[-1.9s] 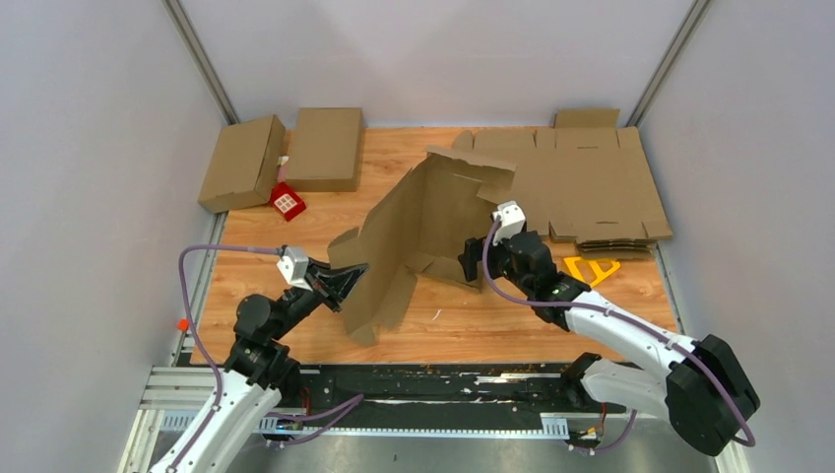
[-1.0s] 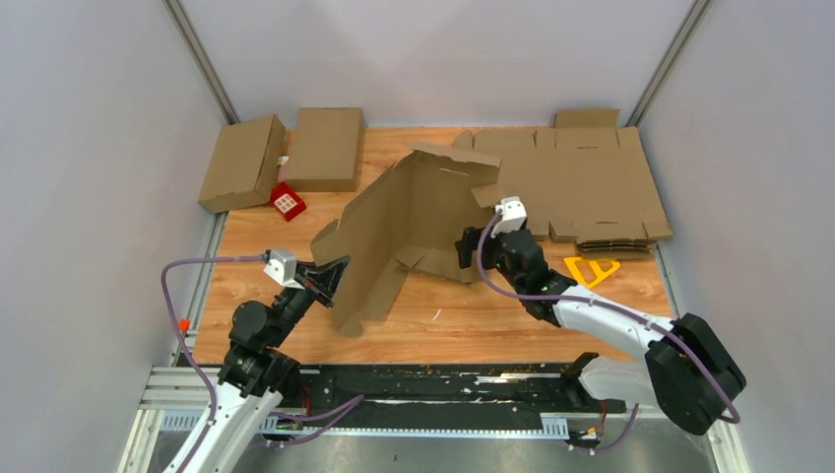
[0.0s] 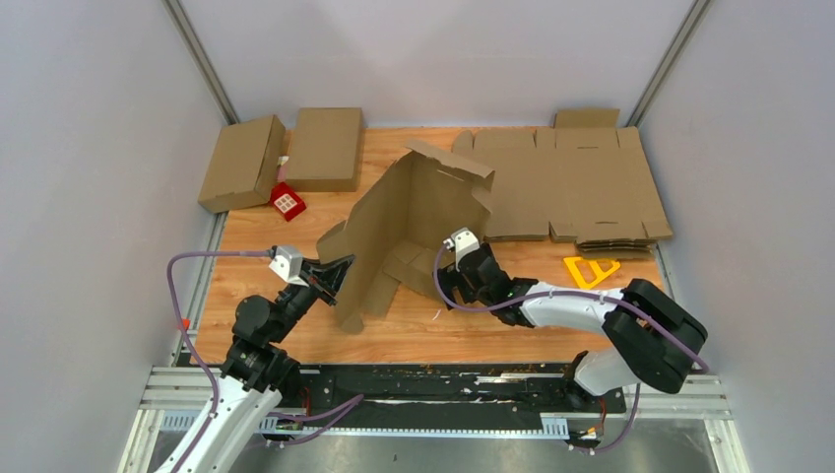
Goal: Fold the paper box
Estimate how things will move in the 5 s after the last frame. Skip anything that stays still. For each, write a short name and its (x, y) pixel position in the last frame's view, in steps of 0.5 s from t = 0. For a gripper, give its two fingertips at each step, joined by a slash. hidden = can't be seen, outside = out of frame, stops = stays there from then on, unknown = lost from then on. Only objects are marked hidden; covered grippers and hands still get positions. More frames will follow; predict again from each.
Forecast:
robot's right gripper: (443, 290)/(475, 272) (440, 290)/(471, 271) (436, 293)/(467, 274) (438, 286)/(469, 270) (436, 292)/(465, 274) (435, 295)/(464, 276) (448, 277)/(482, 264) (441, 286)/(473, 270) (433, 291)/(464, 274) (439, 283)/(472, 268) (452, 269)/(474, 261)

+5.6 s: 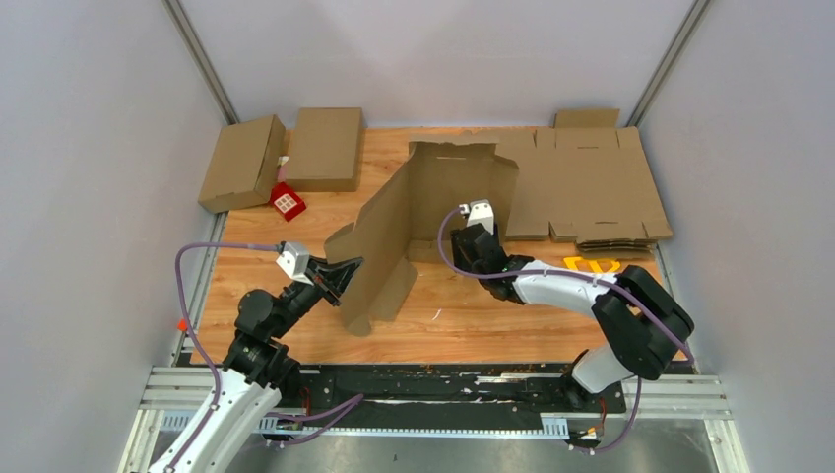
robot's right gripper: (460, 253)/(481, 249) (457, 255)/(494, 248) (468, 264)/(505, 257) (476, 241)/(509, 238) (461, 247)/(491, 239) (468, 235)/(501, 230) (459, 250)/(492, 240) (451, 265)/(483, 249) (444, 269)/(475, 251) (435, 276)/(466, 260) (439, 275)/(468, 261)

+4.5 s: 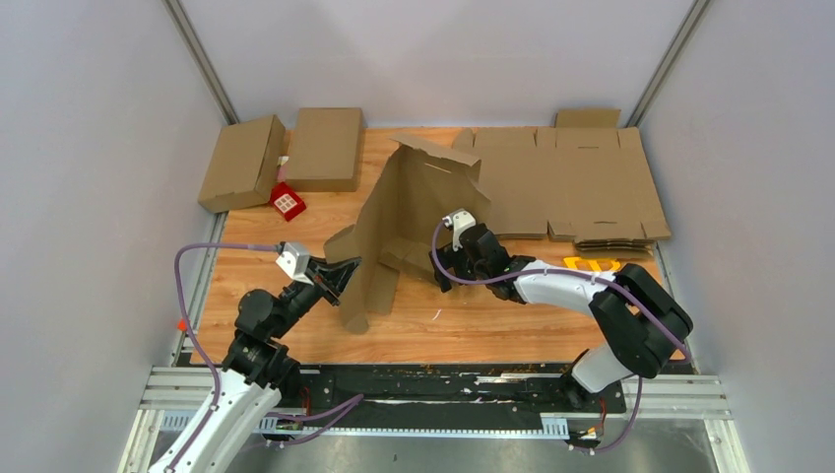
robot's right gripper: (435, 276)/(466, 260) (439, 274)/(468, 261) (442, 271)/(470, 266) (451, 268)/(476, 269) (438, 278)/(471, 270) (433, 272)/(468, 257) (433, 265)/(469, 247) (447, 261)/(471, 251) (443, 269)/(466, 259) (434, 268)/(454, 261) (455, 248)/(491, 241)

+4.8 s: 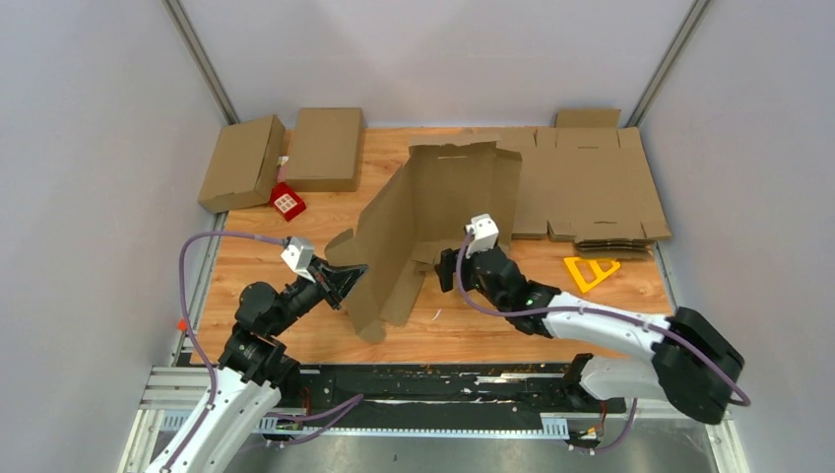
partly folded cardboard box: (419, 227) (419, 227) (415, 225) (411, 222) (405, 222) (397, 221) (393, 222) (403, 227) (417, 223) (421, 216) (422, 213)
robot's left gripper: (367, 265)/(367, 265) (367, 263)/(367, 263) (367, 263)/(367, 263) (369, 261)/(369, 261) (374, 261)/(374, 261) (378, 263)/(378, 263) (380, 267)/(380, 267) (379, 268)/(379, 268) (394, 266)/(394, 266) (397, 254)/(397, 254) (397, 253)/(397, 253)
robot's right gripper: (437, 266)/(467, 256) (491, 233)/(525, 233) (491, 232)/(502, 231) (483, 235)/(485, 234) (459, 238)/(460, 238) (447, 238)/(448, 238) (437, 238)/(438, 238) (453, 251)/(454, 251) (467, 252)/(469, 252) (470, 244)/(473, 244) (471, 239)/(483, 239)

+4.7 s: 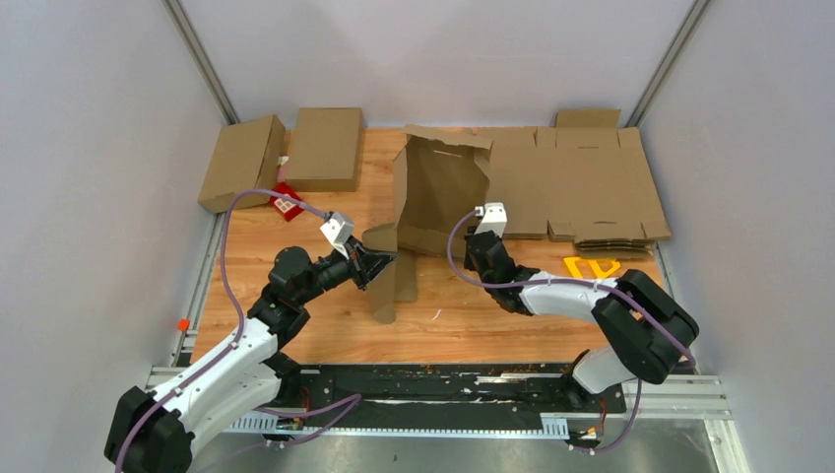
robot's right gripper: (469, 243)/(473, 243) (459, 241)/(483, 238) (445, 254)/(477, 243) (444, 261)/(473, 246) (443, 260)/(471, 244) (448, 254)/(470, 243) (454, 238)/(466, 236) (445, 234)/(467, 231) (442, 225)/(464, 223) (443, 227)/(462, 226) (442, 237)/(459, 234)

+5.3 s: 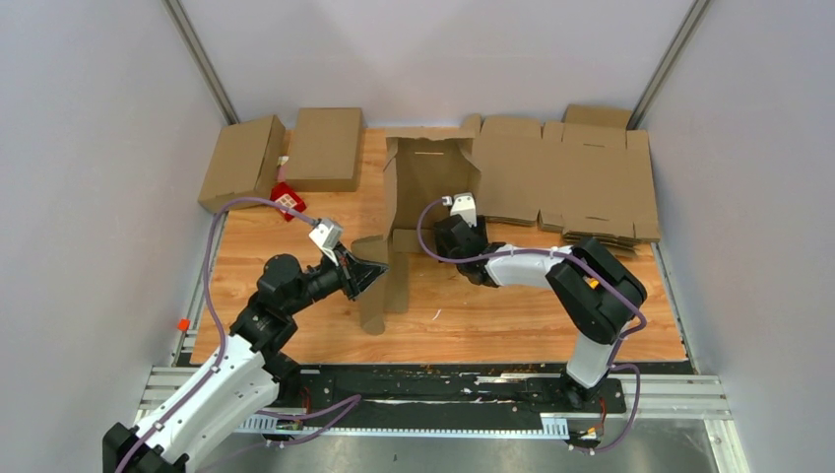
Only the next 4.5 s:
robot's left gripper: (388, 266)/(388, 266) (390, 266)/(390, 266) (390, 267)/(390, 267) (376, 269)/(380, 272) (364, 270)/(364, 270) (373, 271)/(373, 271) (375, 270)/(375, 270) (378, 268)/(378, 268) stops
robot's right gripper: (448, 245)/(473, 241) (435, 239)/(468, 235) (439, 231)/(458, 228) (445, 233)/(462, 231) (444, 242)/(475, 238) (432, 240)/(468, 237) (441, 233)/(477, 231) (451, 231)/(485, 226) (442, 231)/(472, 217) (438, 228)/(467, 217)

